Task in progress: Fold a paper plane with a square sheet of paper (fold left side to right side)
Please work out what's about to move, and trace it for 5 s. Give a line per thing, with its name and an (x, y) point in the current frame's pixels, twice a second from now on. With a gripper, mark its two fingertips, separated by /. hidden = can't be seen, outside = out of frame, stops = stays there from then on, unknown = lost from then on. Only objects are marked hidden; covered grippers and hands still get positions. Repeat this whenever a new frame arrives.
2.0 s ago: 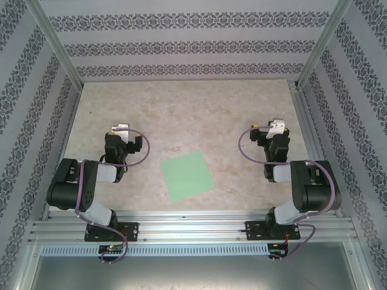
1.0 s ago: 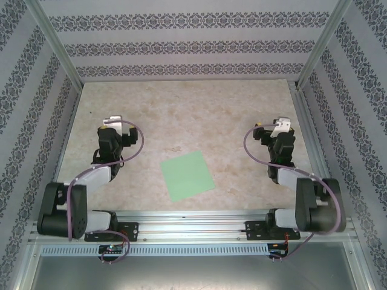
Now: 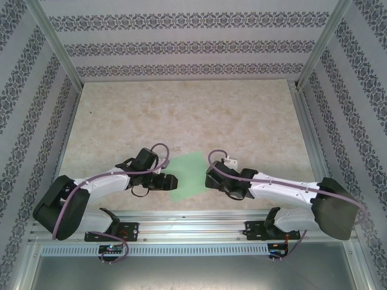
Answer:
green sheet of paper: (187, 176) (187, 176) (187, 176) (188, 175) (188, 172) (201, 164) (218, 152) (217, 139) (212, 131) (209, 130) (206, 138)
robot's left gripper: (166, 187)/(177, 186) (168, 187)/(177, 187) (168, 187)/(177, 187) (168, 187)/(177, 187) (168, 185)/(178, 185) (154, 161)/(165, 156) (169, 147)/(173, 138) (186, 142)/(189, 133) (192, 124)/(192, 121) (192, 123)/(192, 124) (191, 127)/(191, 127)
robot's right gripper: (211, 180)/(228, 183) (203, 181)/(219, 185) (204, 181)/(217, 185) (190, 179)/(201, 183) (192, 177)/(197, 179) (209, 161)/(211, 163) (230, 139)/(230, 140) (223, 126)/(222, 128) (219, 117)/(218, 119) (221, 116)/(220, 117) (228, 117)/(225, 122)

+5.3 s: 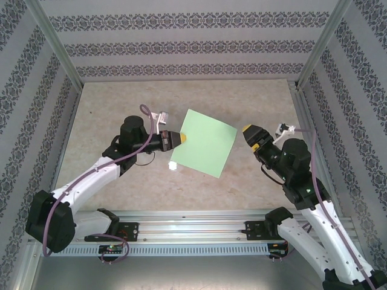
green sheet of paper: (204, 143) (196, 173) (191, 171) (186, 169) (185, 168) (188, 167) stops
robot's left gripper: (186, 138)/(186, 138) (186, 166)/(186, 166) (185, 164)/(185, 164) (174, 161)/(174, 161) (173, 158)/(173, 158) (178, 158)/(178, 158) (179, 159)/(179, 159) (179, 159)/(179, 159) (175, 157)/(185, 160) (144, 154)/(158, 149) (151, 165)/(162, 160)
robot's right gripper: (243, 128)/(248, 138) (231, 155)/(238, 166) (202, 144)/(208, 155) (189, 136)/(195, 147) (204, 133)/(210, 143) (188, 137)/(195, 145) (183, 140)/(188, 146) (185, 145)/(187, 147) (186, 146)/(186, 146) (176, 147)/(177, 147) (182, 147)/(182, 147)

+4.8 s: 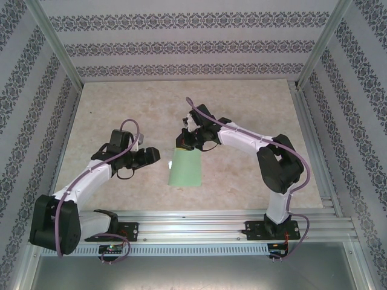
green sheet of paper: (186, 166) (189, 164) (191, 164) stops
robot's left gripper: (148, 162)/(159, 157) (159, 170)/(171, 166) (171, 168)/(182, 165) (174, 168)/(183, 166) (174, 168)/(184, 166) (180, 167)/(190, 165) (177, 164)/(190, 162) (179, 169)/(190, 167) stops
robot's right gripper: (176, 147)/(176, 148) (191, 149)/(191, 149) (198, 150)/(198, 150) (201, 151)/(201, 151) (203, 155)/(203, 155) (202, 155)/(202, 155) (202, 154)/(202, 154) (201, 154)/(201, 154) (201, 154)/(201, 154) (200, 149)/(207, 150) (211, 149)/(218, 151)

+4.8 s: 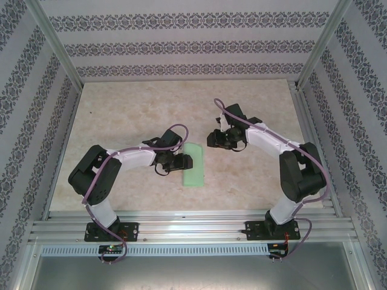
robot's right gripper: (208, 145)/(215, 146) (213, 157)/(219, 158) (213, 160)/(218, 162) (210, 163)/(215, 164) (207, 164)/(211, 165) (206, 164)/(210, 166) stops

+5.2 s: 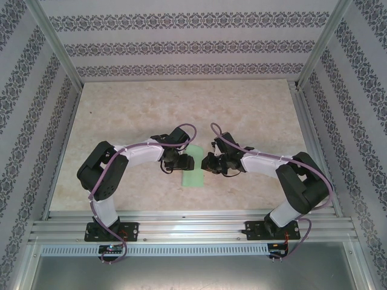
robot's left gripper: (179, 170)/(191, 170) (179, 170)/(191, 170) (179, 170)/(191, 170) (179, 170)/(191, 170) (179, 170)/(191, 170) (179, 170)/(191, 170) (179, 170)/(191, 170) (179, 170)/(191, 170) (180, 167)/(193, 167) (187, 160)/(193, 160) (189, 165)/(193, 164)
robot's right gripper: (202, 168)/(204, 169) (201, 170)/(203, 171) (204, 169)/(205, 170) (209, 165)/(211, 166) (208, 166)/(209, 167) (203, 172)/(204, 172) (200, 173)/(201, 173) stops

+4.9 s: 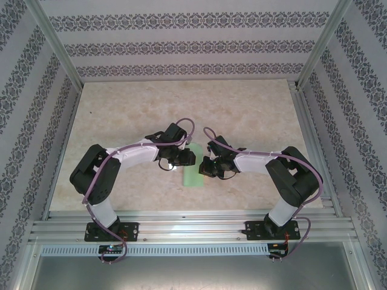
robot's left gripper: (189, 163)/(194, 163) (187, 166)/(191, 166) (186, 168)/(190, 168) (186, 168)/(189, 168) (186, 168)/(189, 168) (186, 168)/(189, 168) (183, 166)/(188, 166) (176, 159)/(181, 159) (173, 152)/(177, 152) (179, 161)/(182, 161) (181, 165)/(183, 164)
robot's right gripper: (200, 173)/(201, 174) (200, 173)/(201, 174) (200, 173)/(201, 174) (196, 166)/(197, 166) (195, 180)/(196, 181) (195, 182)/(196, 182) stops

